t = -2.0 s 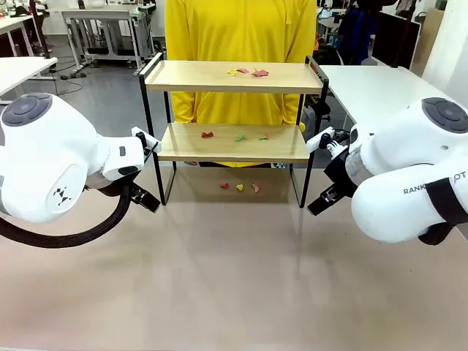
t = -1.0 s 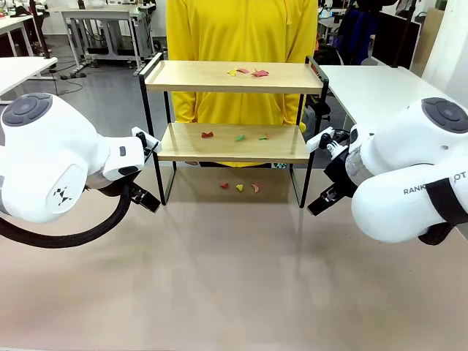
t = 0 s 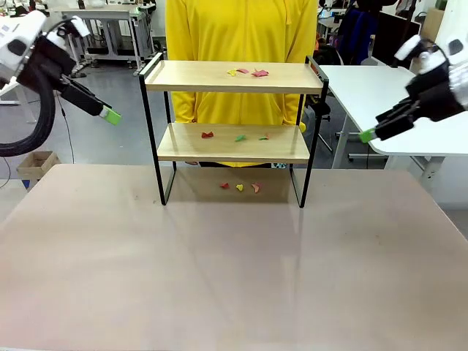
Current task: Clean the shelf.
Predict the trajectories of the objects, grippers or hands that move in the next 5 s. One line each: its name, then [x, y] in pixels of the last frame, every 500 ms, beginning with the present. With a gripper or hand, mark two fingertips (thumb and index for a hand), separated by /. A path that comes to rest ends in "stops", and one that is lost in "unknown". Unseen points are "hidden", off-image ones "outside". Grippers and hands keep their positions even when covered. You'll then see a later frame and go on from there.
turquoise microfiber duster: hidden hidden hidden hidden hidden hidden hidden hidden hidden [333, 97] [340, 88]
hand on the right: outside outside outside outside outside outside outside outside outside [334, 89]/[339, 110] [343, 85]/[343, 110]
robot's left gripper: [118, 121]/[112, 110] [94, 131]/[98, 122] [93, 128]/[97, 118] [108, 116]/[114, 110] [98, 127]/[109, 116] [89, 133]/[102, 118] [84, 137]/[97, 122] [77, 127]/[90, 114] stops
robot's right gripper: [379, 122]/[364, 137] [392, 120]/[388, 137] [393, 122]/[388, 139] [372, 108]/[369, 120] [363, 115]/[366, 127] [368, 125]/[375, 135] [373, 123]/[380, 133] [378, 115]/[386, 126] stops

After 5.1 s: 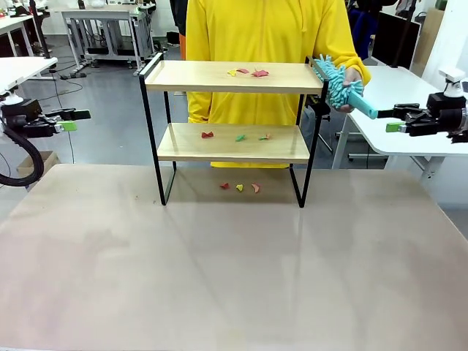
turquoise microfiber duster: [341, 86] [339, 84] [333, 86] [331, 83] [331, 83] [331, 84] [332, 85] stops
hand on the right: [344, 84]/[344, 110] [343, 83]/[341, 110] [336, 84]/[333, 110] [335, 83]/[333, 109] [335, 82]/[332, 109] [335, 83]/[333, 109] [337, 84]/[333, 110] [337, 84]/[333, 110] [337, 85]/[333, 110] [343, 82]/[338, 112] [351, 80]/[343, 113]
robot's right gripper: [378, 115]/[387, 126] [378, 115]/[387, 126] [378, 115]/[387, 126] [416, 71]/[413, 77] [412, 60]/[391, 64] [409, 64]/[387, 67] [388, 62]/[362, 65] [372, 87]/[340, 88] [369, 109]/[338, 111] [355, 113]/[349, 113] [361, 115]/[351, 115]

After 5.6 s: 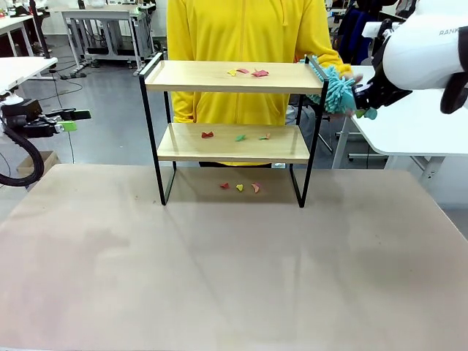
turquoise microfiber duster: [335, 89] [338, 94] [342, 99] [345, 104] [408, 145] [396, 205] [368, 230] [363, 234] stops
robot's right gripper: [363, 116]/[358, 116] [362, 117]/[357, 117] [362, 117]/[357, 117] [379, 122]/[374, 122] outside outside [465, 200]/outside stops

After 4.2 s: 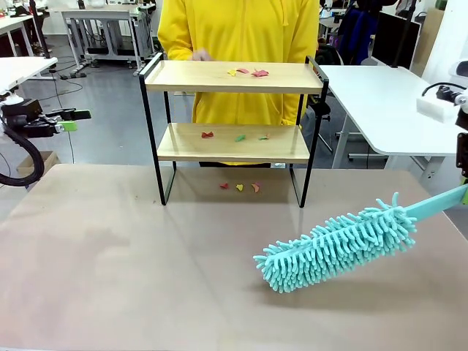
turquoise microfiber duster: [363, 234] [363, 234] [363, 234] [363, 234] [363, 234] [363, 234] [359, 231] [328, 196] [261, 105] [230, 72] [199, 39]
hand on the left: [213, 64]/[204, 69] [209, 61]/[200, 66] [208, 61]/[199, 65] [206, 61]/[197, 64] [205, 60]/[196, 64] [204, 58]/[195, 61] [203, 60]/[196, 64] [202, 60]/[195, 64] [202, 56]/[196, 58] outside outside
robot's right gripper: [464, 200]/outside [464, 200]/outside [464, 200]/outside [464, 200]/outside [464, 200]/outside [464, 200]/outside [463, 200]/[467, 204] [457, 182]/[460, 186] [376, 107]/[374, 108] [247, 63]/[239, 61] [245, 62]/[237, 59]

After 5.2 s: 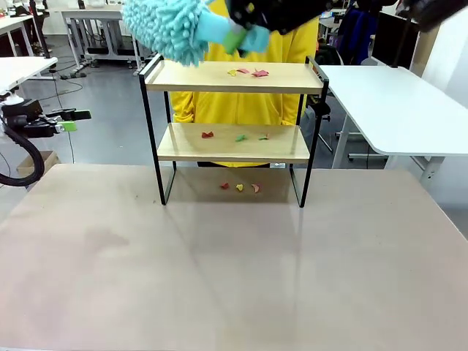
turquoise microfiber duster: [187, 26] [161, 18] [159, 36] [162, 58] [177, 59] [191, 61] [243, 65] [286, 63] [308, 53] [305, 30] [294, 47]
yellow paper scrap: [232, 72] [232, 72] [232, 72] [232, 72] [232, 72] [232, 72] hidden hidden [320, 168] [311, 174] [311, 174]
small pink paper scrap: [243, 71] [243, 71] [243, 71] [243, 71] hidden hidden hidden hidden [302, 146] stops
larger pink paper scrap: [260, 73] [260, 73] [260, 73] [260, 73] [260, 73] [260, 73] [274, 74] [295, 145] [307, 203] [308, 211] [308, 211]
robot's right gripper: [236, 51]/[227, 49] [160, 22]/[151, 18] [153, 53]/[144, 51] [147, 84]/[139, 83] [142, 85]/[134, 83] [171, 86]/[164, 85] [240, 91]/[233, 90] [312, 96]/[305, 94] [316, 96]/[309, 94] [335, 35]/[328, 32] [355, 47]/[350, 45]

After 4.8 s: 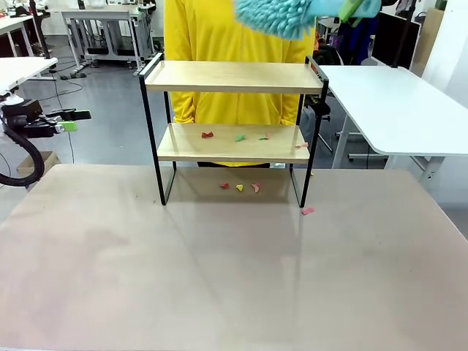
turquoise microfiber duster: [300, 9] [284, 104] [278, 169] [279, 213] [279, 231] stops
robot's right gripper: [348, 26]/[342, 24] [375, 97]/[373, 98] [371, 215]/[370, 218] [375, 236]/[374, 239] stops

